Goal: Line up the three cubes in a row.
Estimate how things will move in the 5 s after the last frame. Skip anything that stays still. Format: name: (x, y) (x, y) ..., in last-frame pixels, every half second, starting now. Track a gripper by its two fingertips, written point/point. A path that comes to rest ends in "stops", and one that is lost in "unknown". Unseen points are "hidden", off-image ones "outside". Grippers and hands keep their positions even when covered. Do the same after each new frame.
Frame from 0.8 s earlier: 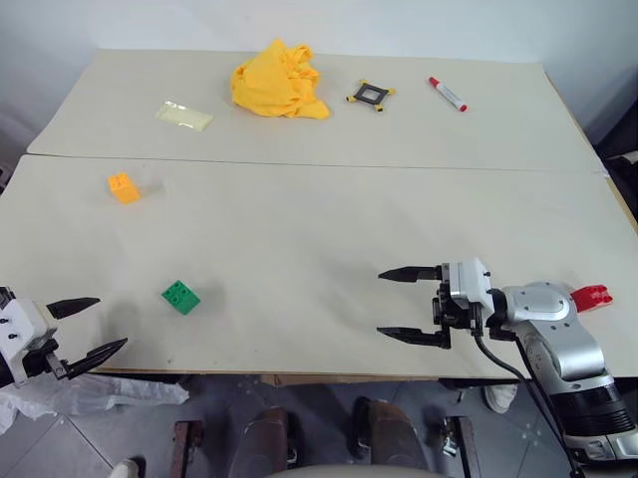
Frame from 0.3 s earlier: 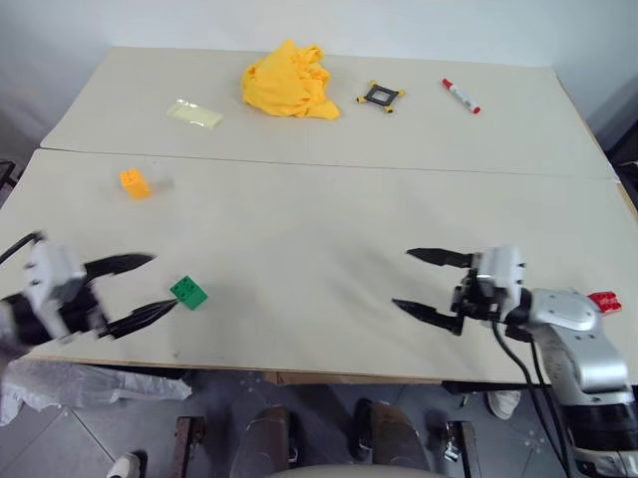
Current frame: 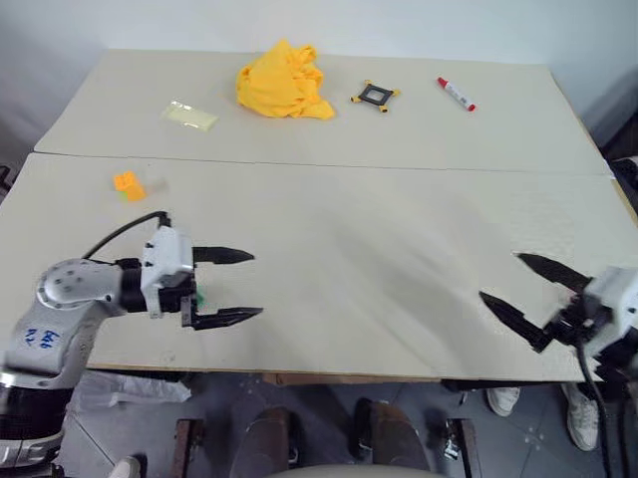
red cube: hidden (584, 294) (587, 294) (537, 276) (437, 246) (392, 248) (392, 260) (405, 268) stops
green cube: (185, 295) (183, 298) (182, 300) (179, 302) (175, 304) (177, 301) hidden (175, 301) (178, 298) stops
orange cube: (129, 185) (126, 191) (126, 193) (119, 195) (113, 196) (115, 192) (114, 191) (113, 192) (117, 191) (122, 190) (123, 189)
left gripper: (255, 258)/(264, 310) (285, 263)/(288, 313) (294, 266)/(296, 317) (279, 260)/(284, 311) (255, 256)/(264, 303) (242, 258)/(255, 306) (240, 258)/(254, 306) (215, 245)/(234, 290) (116, 287)/(146, 317) (105, 310)/(137, 337) (163, 291)/(194, 320)
right gripper: (515, 254)/(478, 292) (577, 280)/(568, 296) (607, 291)/(587, 299) (552, 268)/(528, 284) (441, 232)/(433, 258) (392, 233)/(391, 259) (390, 246)/(392, 271) (402, 242)/(407, 279) (408, 229)/(411, 279) (411, 235)/(410, 291) (409, 252)/(406, 312)

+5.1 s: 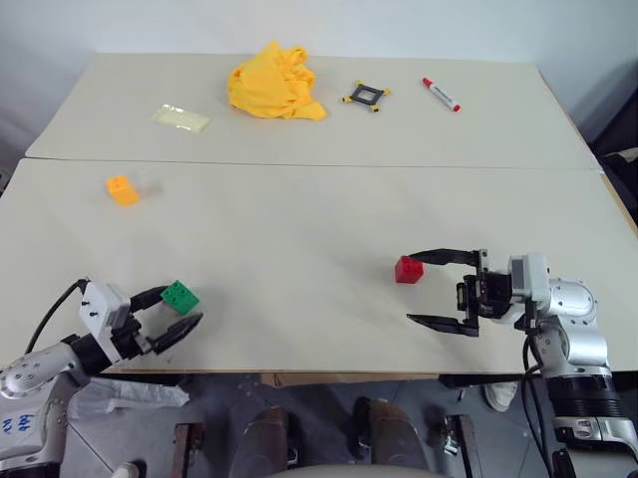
green cube: (179, 297) (263, 260) (326, 246) (330, 254) (333, 262) (344, 264) stops
orange cube: (123, 189) (130, 186) (132, 186) (127, 187) (123, 188) (138, 182) (140, 176) (138, 169) (186, 175) (271, 254) (275, 254)
left gripper: (171, 287)/(203, 314) (258, 248)/(278, 275) (291, 231)/(307, 257) (212, 232)/(241, 256) (133, 232)/(175, 256) (59, 258)/(109, 254) (86, 211)/(126, 202) (111, 184)/(139, 177) (172, 171)/(194, 175) (270, 240)/(274, 263) (279, 238)/(277, 270)
right gripper: (409, 256)/(406, 316) (438, 266)/(428, 321) (443, 260)/(428, 313) (415, 246)/(399, 299) (387, 231)/(371, 286) (368, 225)/(356, 283) (362, 228)/(352, 286) (362, 234)/(351, 290) (377, 243)/(366, 297) (430, 252)/(414, 306) (432, 262)/(417, 315)

